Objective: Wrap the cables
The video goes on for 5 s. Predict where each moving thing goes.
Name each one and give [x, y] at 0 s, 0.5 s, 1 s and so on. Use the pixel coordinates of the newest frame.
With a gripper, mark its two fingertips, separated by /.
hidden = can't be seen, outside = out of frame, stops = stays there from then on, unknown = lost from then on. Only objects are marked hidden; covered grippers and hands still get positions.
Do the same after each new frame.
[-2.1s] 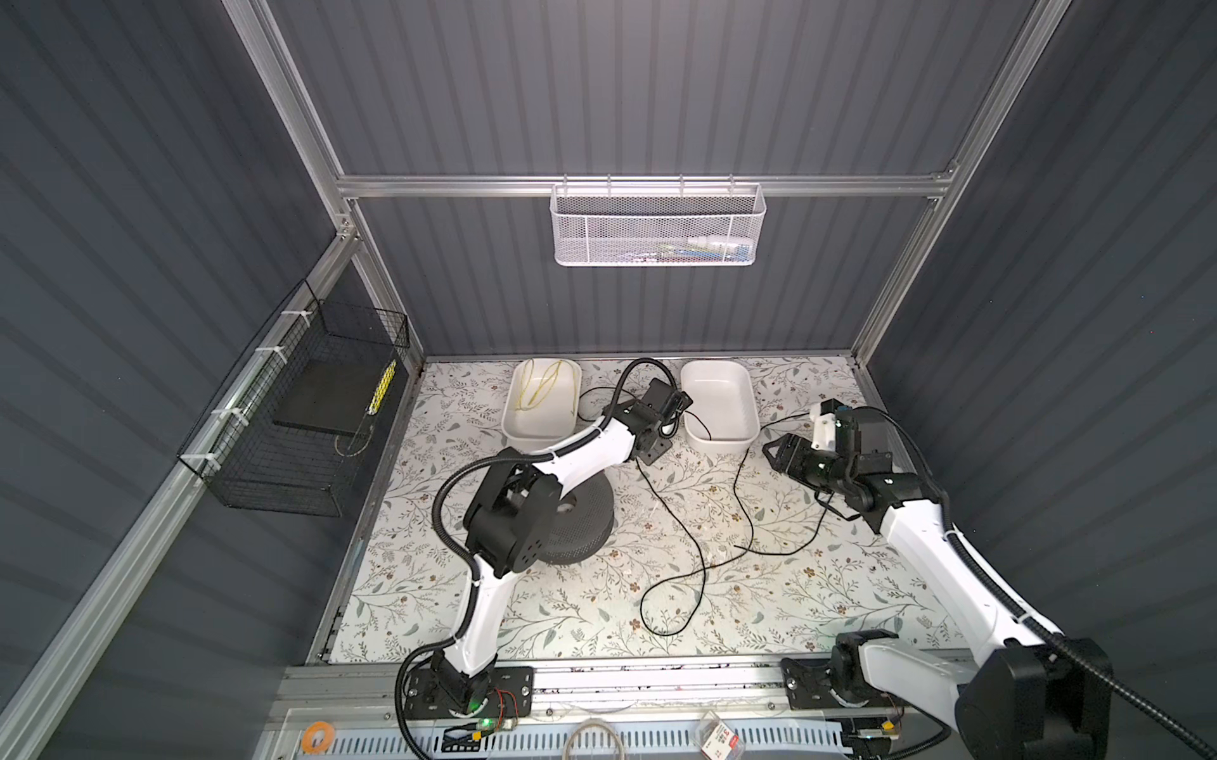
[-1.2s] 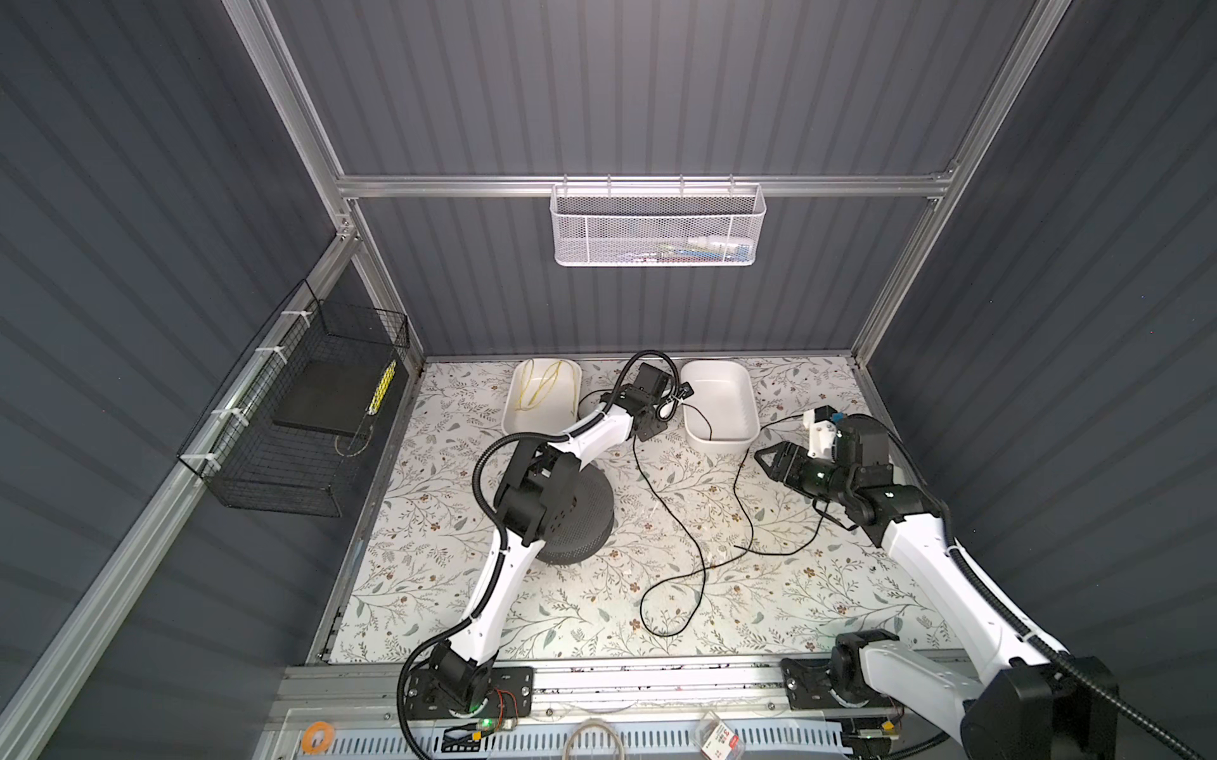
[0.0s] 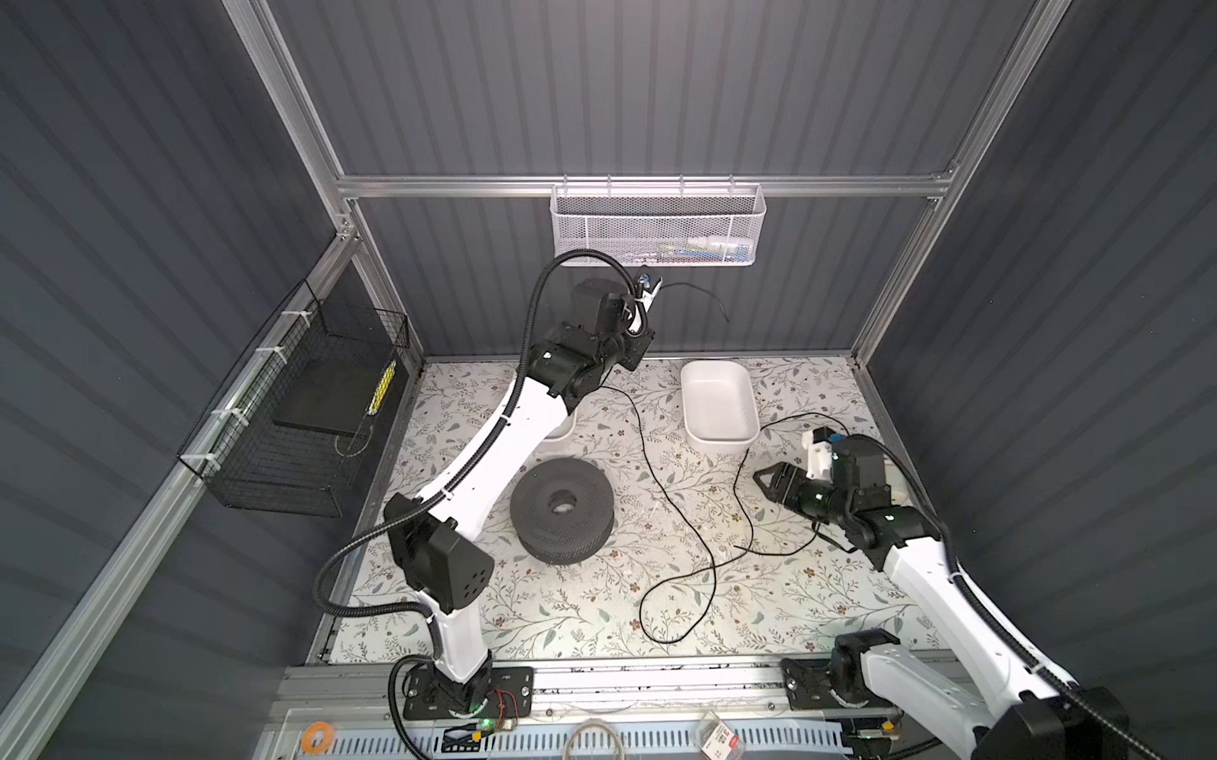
black cable: [707, 502] [703, 494] [699, 453] [690, 441] [690, 472] [719, 487] [723, 494] [726, 505] stops
robot's left gripper: [635, 320]/[636, 320] [613, 300]/[614, 301] [562, 295]/[563, 295] [462, 294]/[464, 294] [550, 312]/[552, 312] [662, 392]/[663, 392] [651, 372]/[652, 373] [627, 325]/[634, 327] [640, 395]/[661, 402] [698, 514]/[729, 533] [711, 532]/[733, 544]
robot's right gripper: [755, 476]/[777, 487] [741, 524]/[752, 529] [804, 410]/[805, 410] [831, 384]/[832, 385] [762, 428]/[763, 429] [767, 430]/[768, 430] [770, 444]/[771, 444] [770, 451]/[771, 451] [769, 448]/[770, 448] [769, 420]/[770, 420] [771, 426]/[772, 427]

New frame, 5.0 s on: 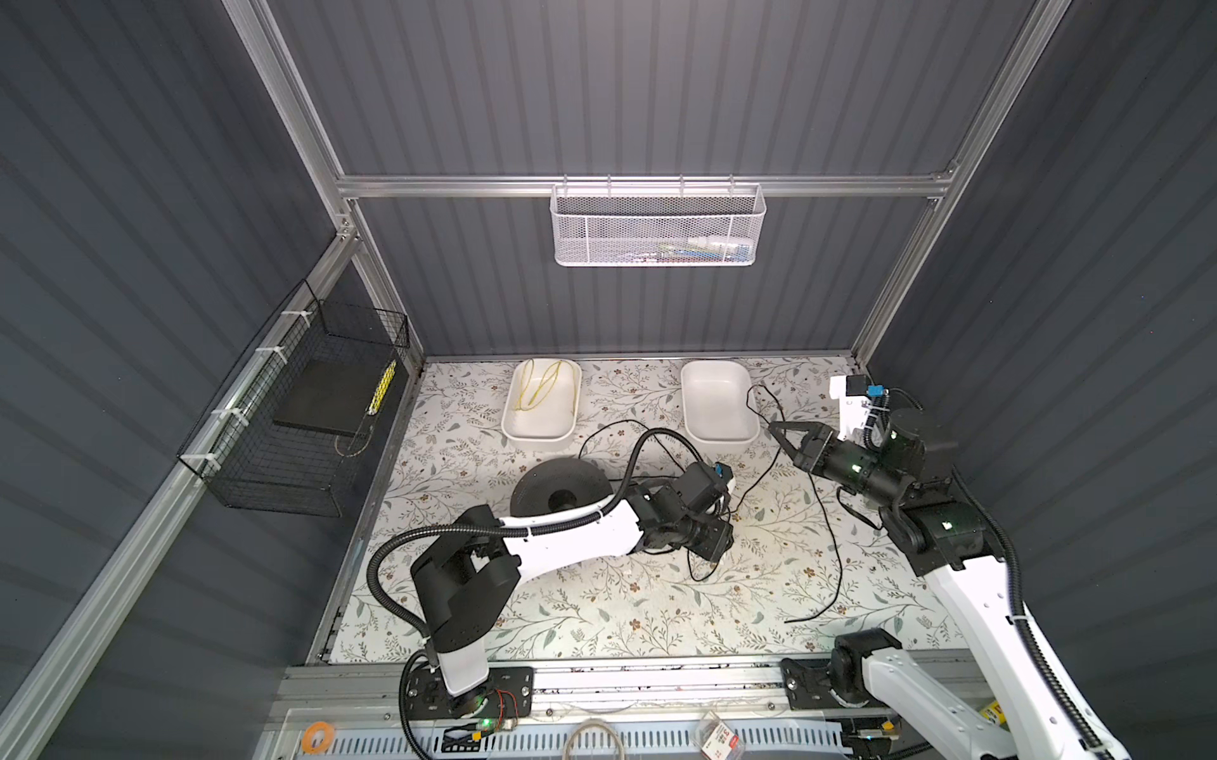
black cable: [728, 509] [728, 509] [735, 501] [734, 491] [725, 473] [720, 476] [722, 479] [727, 478] [740, 476] [758, 488] [757, 492]
robot's left gripper: [709, 532]/[732, 545] [713, 544]/[726, 552] [698, 507]/[699, 507] [646, 380]/[647, 380] [677, 330]/[678, 330] [692, 342]/[693, 343] [698, 351]/[699, 351] [672, 372]/[672, 373] [625, 363]/[657, 375] [679, 357]/[722, 393] [731, 400]/[749, 422]
robot's right gripper: [771, 426]/[772, 426] [770, 429]/[771, 430] [778, 432]/[779, 432] [765, 492]/[766, 493] [758, 467]/[776, 473] [706, 427]/[734, 422] [674, 420]/[694, 412] [725, 394]/[726, 394] [804, 364]/[806, 363] [779, 404]/[780, 404] [762, 419]/[763, 419]

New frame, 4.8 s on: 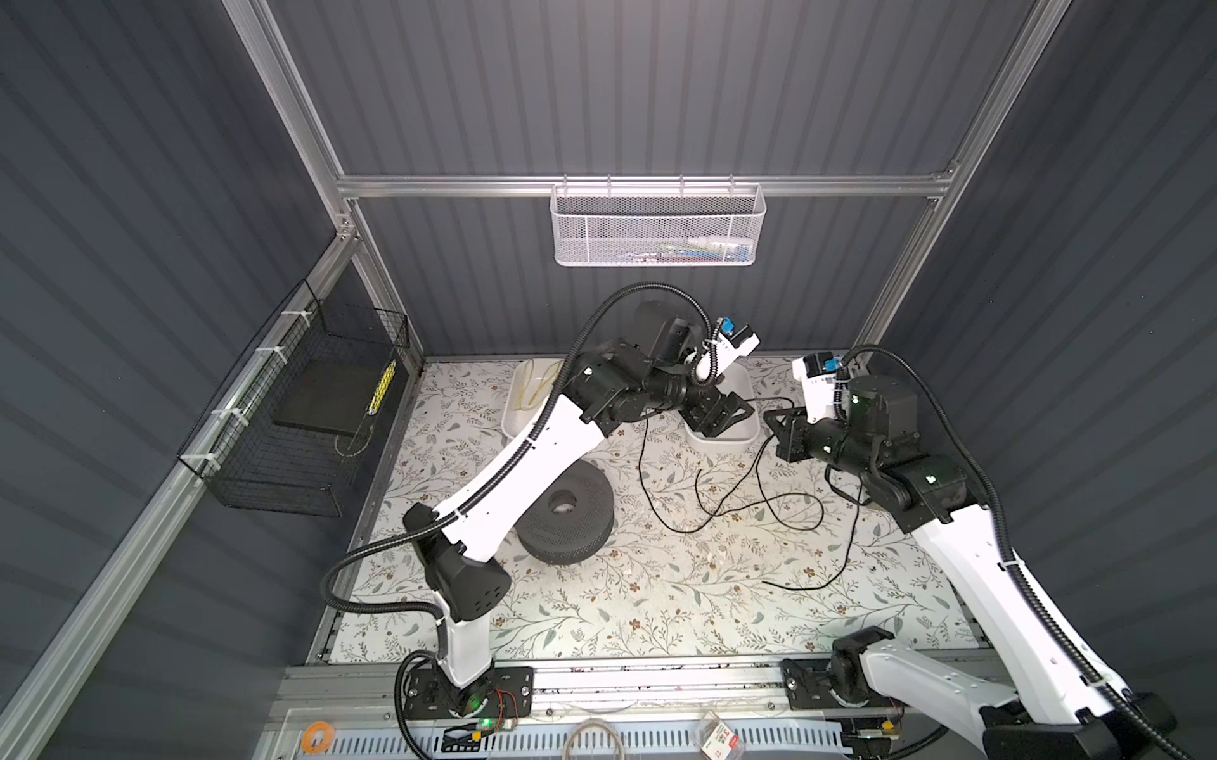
black cable: [757, 492] [751, 487] [737, 473] [733, 473] [730, 471] [730, 471] [723, 469] [728, 472] [753, 465] [753, 468] [741, 483]
robot's left gripper: [725, 382]/[751, 413] [745, 407]/[746, 408] [706, 365]/[707, 366] [706, 371]/[707, 372] [706, 358]/[707, 358] [706, 361]/[707, 362] [655, 346]/[656, 346] [653, 404]/[654, 404] [675, 440]/[706, 467] [663, 409]/[698, 441] [689, 348]/[715, 388]
robot's right gripper: [766, 415]/[767, 415] [750, 422]/[761, 420] [785, 440]/[812, 445] [721, 458]/[740, 465] [696, 453]/[709, 457] [695, 445]/[696, 445] [698, 468]/[698, 468] [730, 422]/[730, 422] [796, 336]/[797, 337] [807, 352]/[807, 352] [757, 401]/[758, 401]

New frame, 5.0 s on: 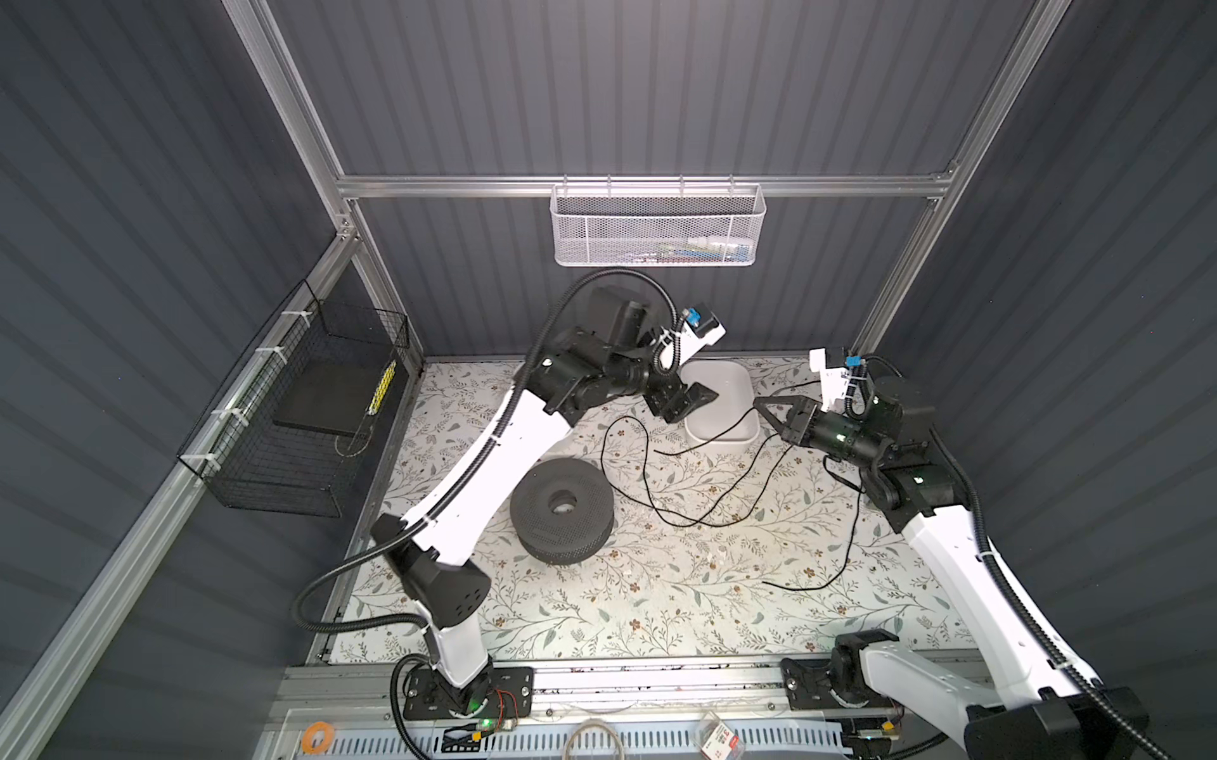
robot's left gripper: [691, 358]/[716, 397] [689, 456]/[697, 471] [690, 461]/[691, 461] [699, 454]/[700, 454] [707, 441]/[707, 441] [708, 442]/[708, 443] [707, 441]/[707, 442] [601, 440]/[643, 458] [497, 513]/[530, 491] [529, 534]/[542, 514] [537, 499]/[538, 498]
robot's right gripper: [755, 401]/[756, 402] [748, 405]/[749, 405] [735, 407]/[735, 407] [732, 417]/[748, 421] [749, 442]/[757, 456] [726, 415]/[728, 424] [717, 415]/[718, 416] [723, 419]/[724, 420] [705, 447]/[706, 448] stops

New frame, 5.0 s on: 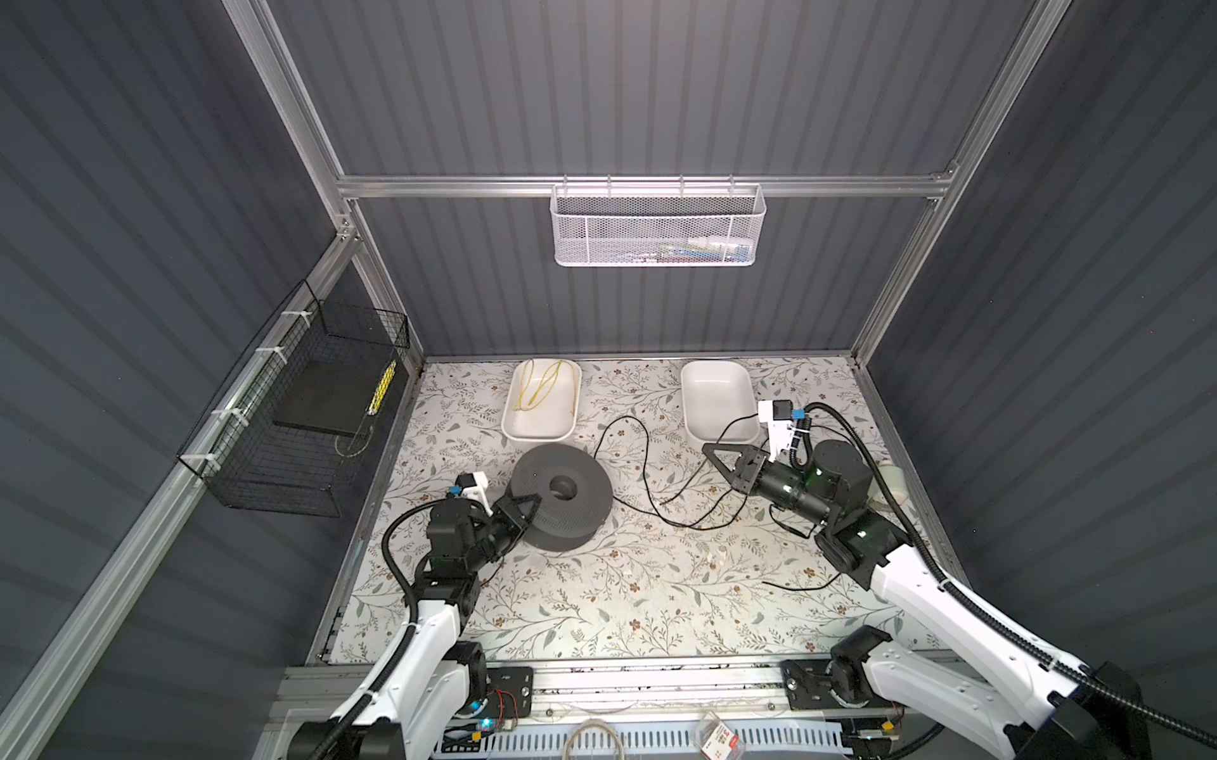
dark gray spool: [561, 496] [541, 496] [556, 495] [565, 498] [565, 498] [564, 499] [566, 501] [594, 507] [621, 515] [619, 523] [617, 530]
robot's left gripper: [537, 499]/[538, 498] [530, 484]/[531, 484] [572, 479]/[574, 479] [581, 491]/[583, 491] [570, 486]/[601, 488] [517, 487]/[552, 486] [547, 495]/[551, 495] [567, 494]/[568, 494] [599, 501]/[601, 501] [593, 518]/[606, 525] [601, 511]/[620, 522]
robot's right gripper: [705, 447]/[705, 447] [706, 443]/[707, 443] [705, 445]/[705, 445] [703, 443]/[703, 443] [691, 443]/[692, 443] [681, 439]/[682, 439] [679, 442]/[680, 441] [671, 440]/[672, 440] [643, 438]/[644, 438] [625, 454]/[626, 454] [619, 461]/[620, 460]

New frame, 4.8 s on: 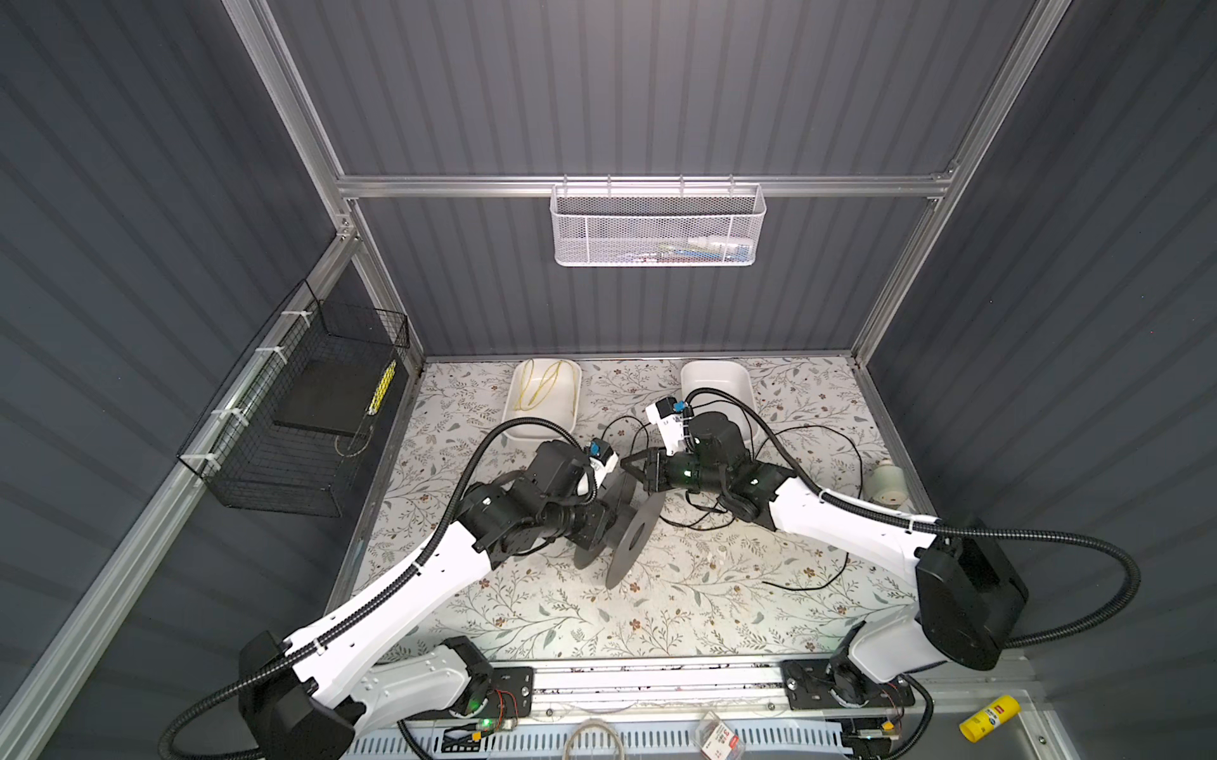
black cable: [723, 492] [723, 492] [723, 492] [723, 492] [722, 485] [718, 471] [720, 458] [726, 446] [731, 435] stops
dark gray spool: [618, 528] [616, 534] [612, 545] [608, 549] [599, 552] [582, 549] [564, 543] [543, 536] [523, 528] [520, 524] [531, 523]
robot's left gripper: [598, 510]/[616, 520] [604, 510]/[620, 519] [608, 512]/[614, 516] [606, 512]/[609, 513] [596, 515]/[598, 516] [571, 514]/[574, 515] [545, 499]/[548, 500] [516, 490]/[519, 491] [498, 487]/[502, 488] [507, 498]/[510, 499] [518, 499]/[521, 500]
robot's right gripper: [622, 463]/[622, 463] [615, 468]/[616, 468] [611, 474]/[612, 474] [610, 475]/[611, 475] [605, 439]/[612, 443] [711, 354]/[713, 361] [771, 319]/[771, 328] [816, 307]/[814, 312] [825, 287]/[820, 297] [838, 263]/[836, 266] [835, 269]/[834, 269]

